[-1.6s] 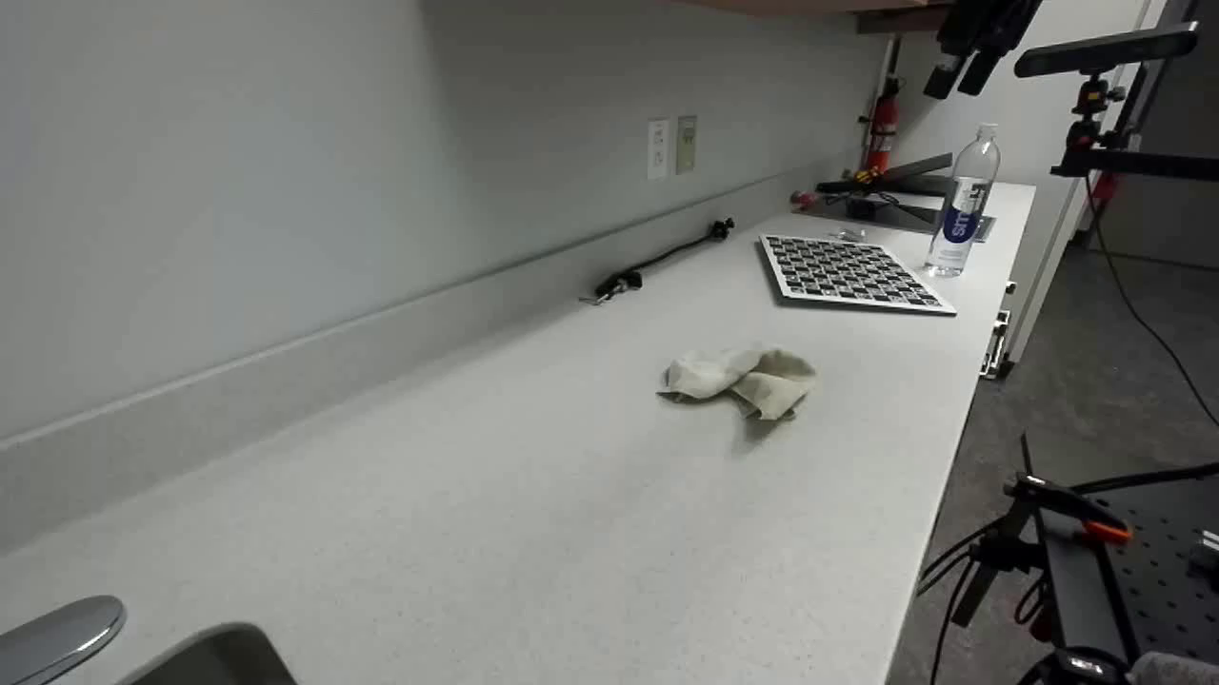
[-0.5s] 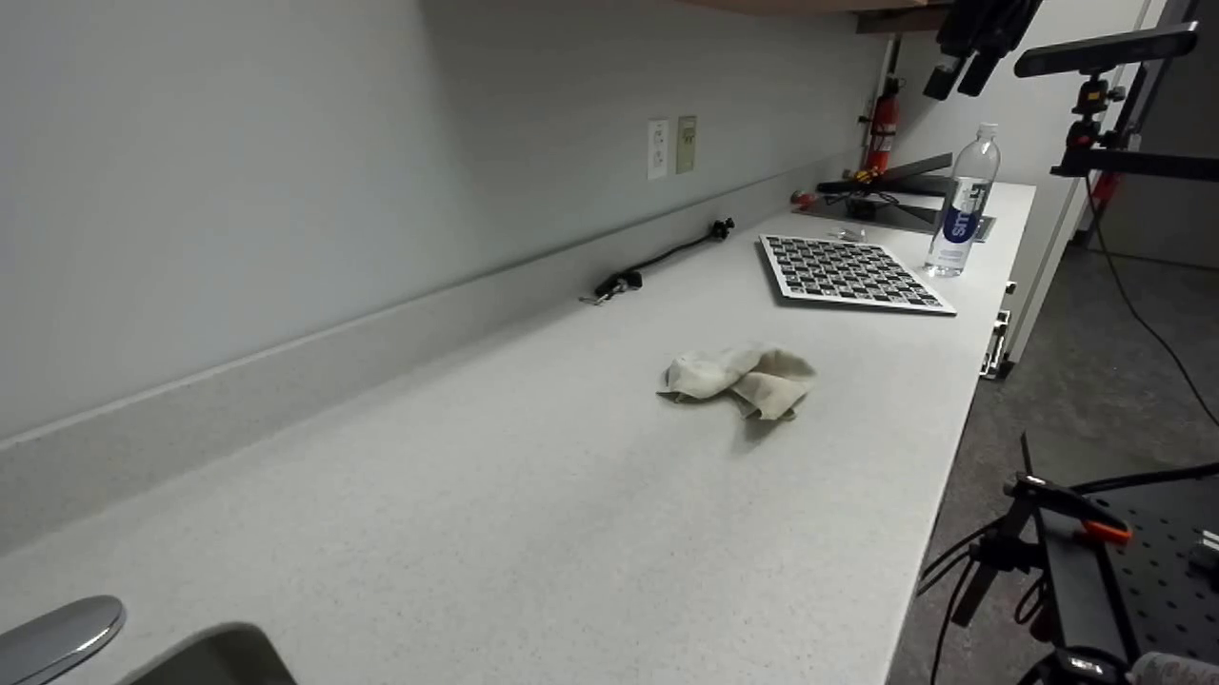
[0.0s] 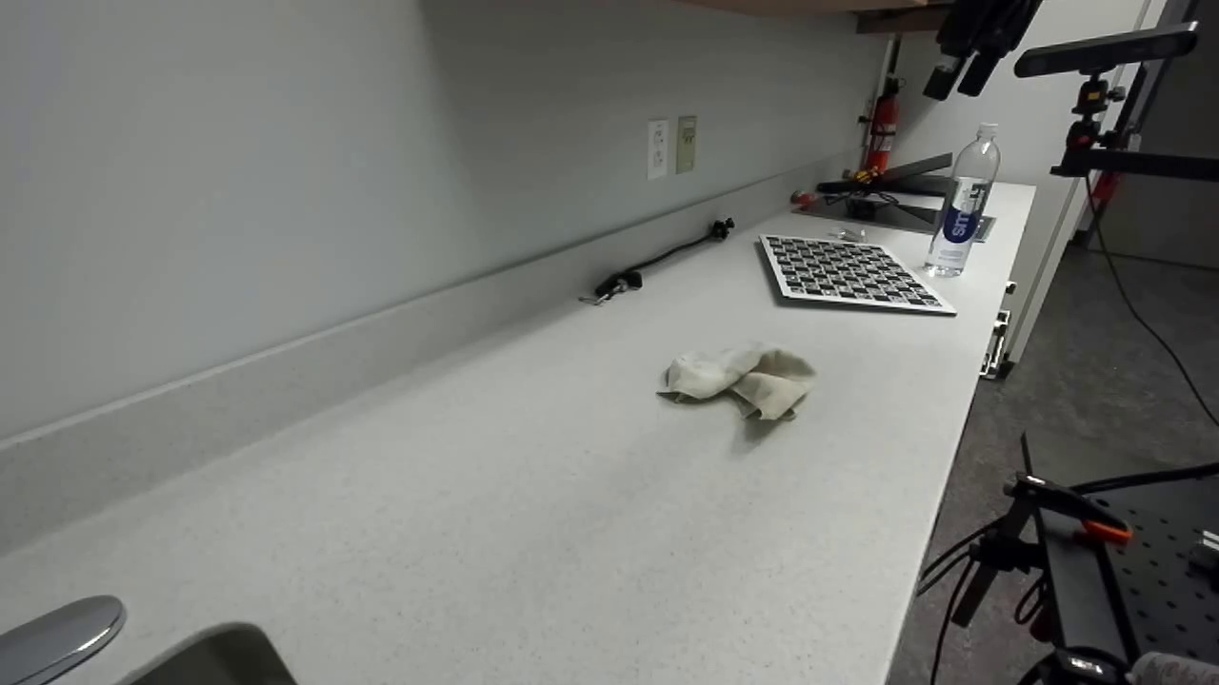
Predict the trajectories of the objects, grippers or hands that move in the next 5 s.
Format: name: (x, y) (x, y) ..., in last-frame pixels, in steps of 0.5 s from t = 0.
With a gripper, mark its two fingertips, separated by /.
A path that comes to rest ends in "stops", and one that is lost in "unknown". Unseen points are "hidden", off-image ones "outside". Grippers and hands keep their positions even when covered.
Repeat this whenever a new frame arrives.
gripper: (968, 92)/(936, 97) (968, 92)/(936, 97) (968, 92)/(936, 97) (968, 92)/(936, 97) (968, 92)/(936, 97) (968, 92)/(936, 97) (968, 96)/(936, 101) (927, 148)/(897, 155) (930, 146)/(899, 153) (918, 173)/(889, 183) (870, 242)/(846, 262)

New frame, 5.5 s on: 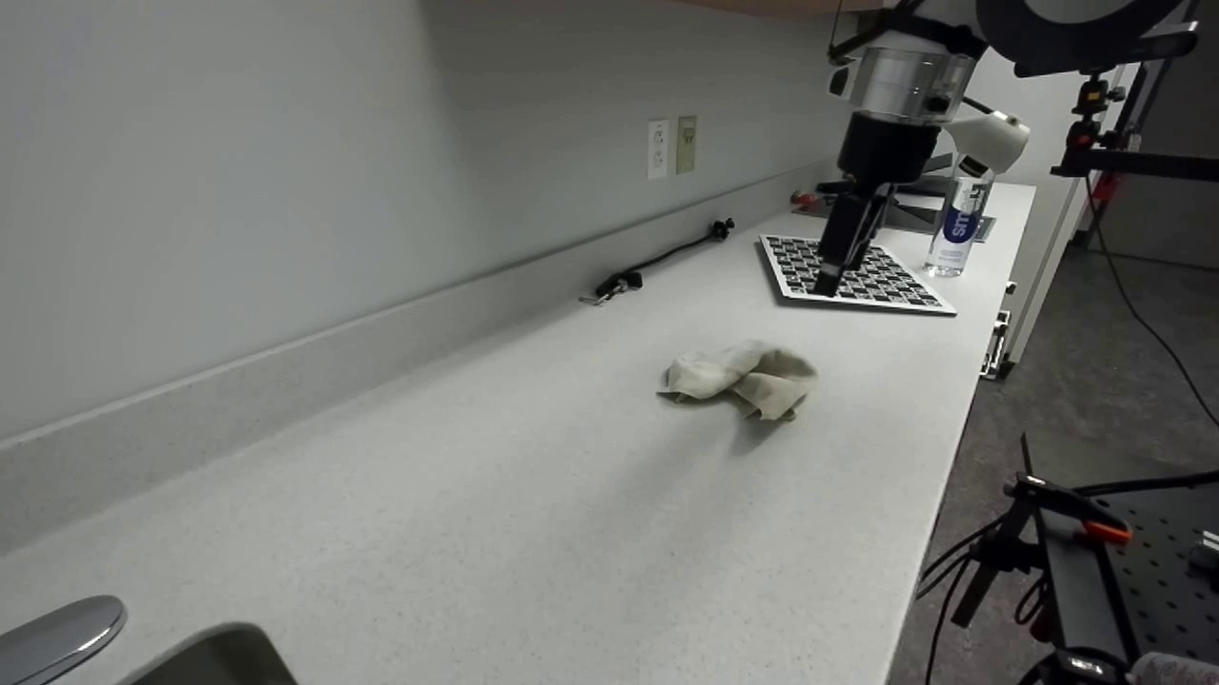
crumpled off-white cloth: (741, 381) (741, 381) (741, 381) (741, 381) (740, 380) (736, 378) (734, 375) (745, 351) (762, 290) (772, 224) (768, 153)
gripper: (849, 268)/(825, 292) (846, 276)/(823, 302) (802, 303)/(780, 333) (779, 332)/(756, 363) (779, 357)/(757, 390) (775, 369)/(756, 397) (761, 377)/(755, 385) (769, 352)/(767, 354) (778, 285)/(776, 287) (786, 214)/(785, 216) (789, 146)/(787, 147)

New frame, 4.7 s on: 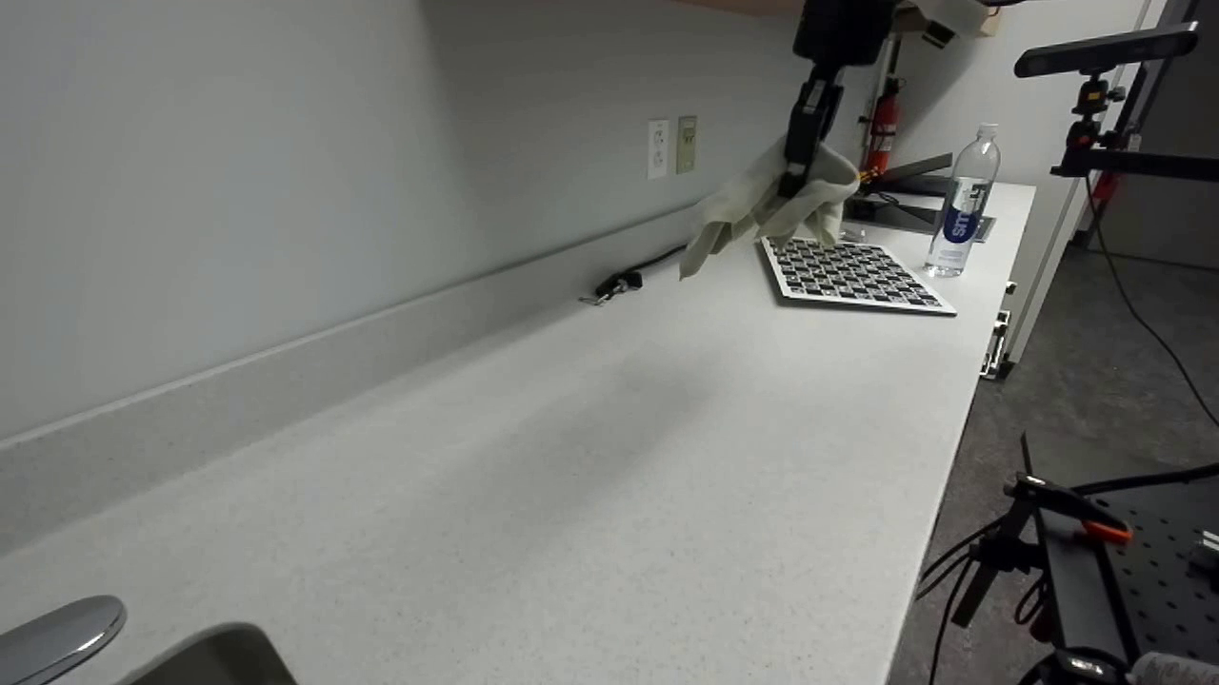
crumpled off-white cloth: (777, 204) (763, 127) (757, 62) (754, 24) (767, 24) (792, 32) (803, 31) (765, 17) (701, 6) hidden hidden
gripper: (791, 193)/(790, 194) (783, 122)/(782, 123) (774, 46)/(773, 46) (774, 9)/(773, 9) (777, 10)/(776, 10) (808, 19)/(808, 20) (825, 24)/(825, 25) outside outside outside outside

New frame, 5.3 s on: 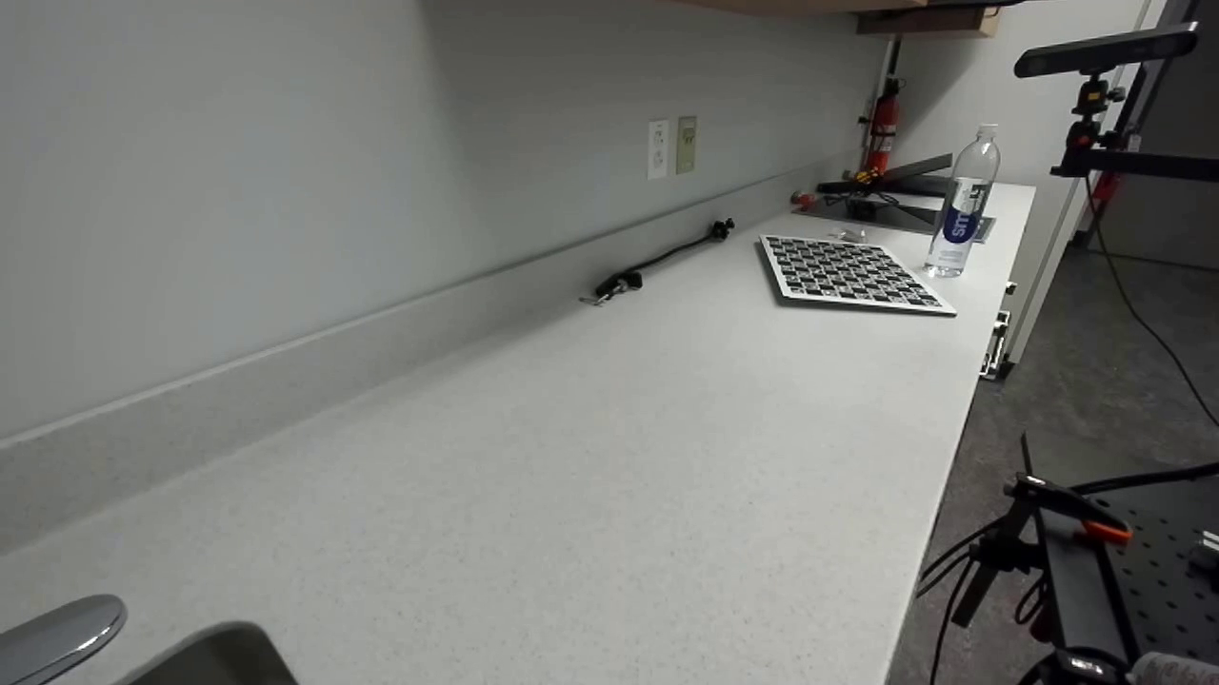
gripper: outside outside outside outside outside outside outside outside outside outside (695, 115)/(692, 115)

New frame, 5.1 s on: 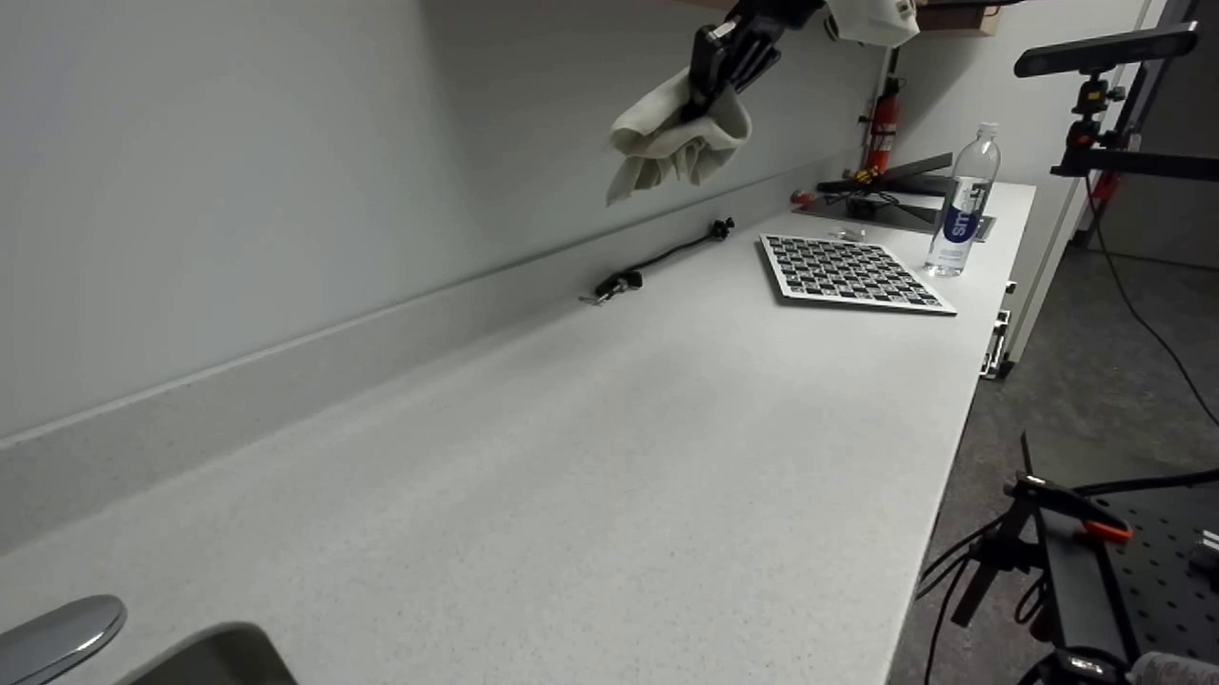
crumpled off-white cloth: (678, 135) (686, 149) (721, 116) (743, 18) (724, 10) (716, 10) (714, 10) (709, 2) hidden hidden hidden
gripper: (691, 121)/(688, 121) (699, 138)/(697, 138) (734, 100)/(732, 101) outside outside outside outside outside stops

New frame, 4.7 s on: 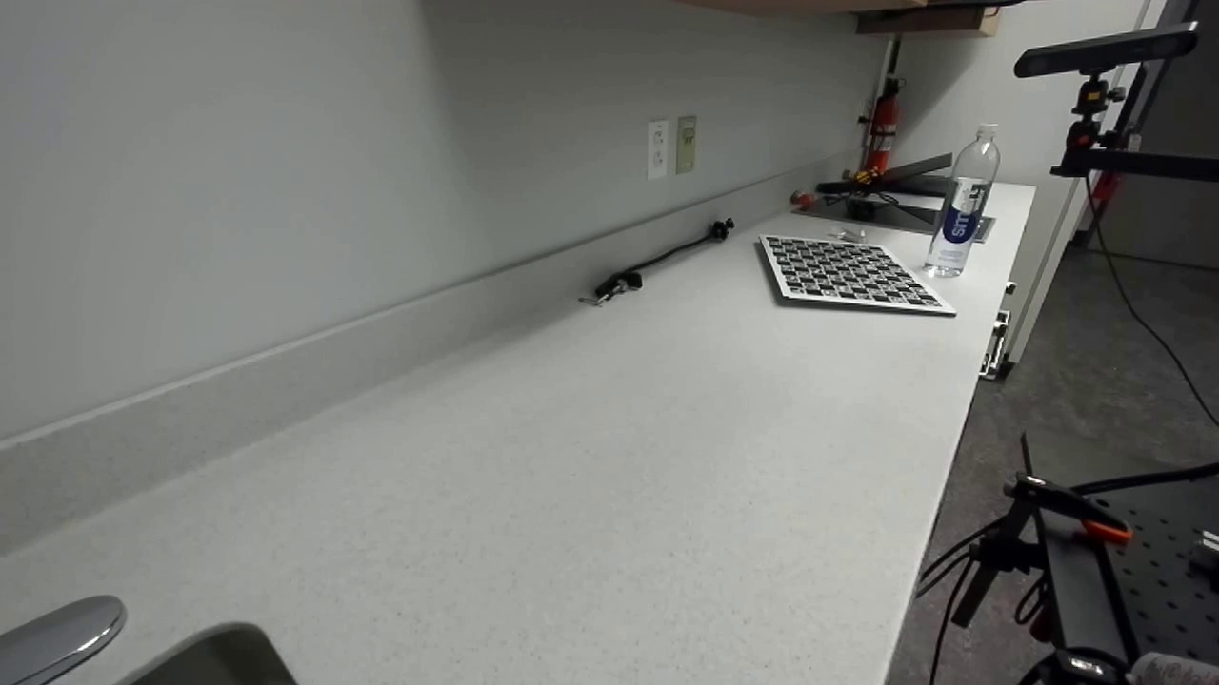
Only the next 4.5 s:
crumpled off-white cloth: hidden hidden hidden hidden (781, 165) (773, 285) (756, 364) (749, 389) (746, 394) (743, 400)
gripper: outside outside outside outside (781, 152)/(778, 154) (778, 265)/(776, 267) (777, 304)/(770, 311) (790, 273)/(761, 296) (799, 203)/(759, 225) (799, 210)/(759, 233)

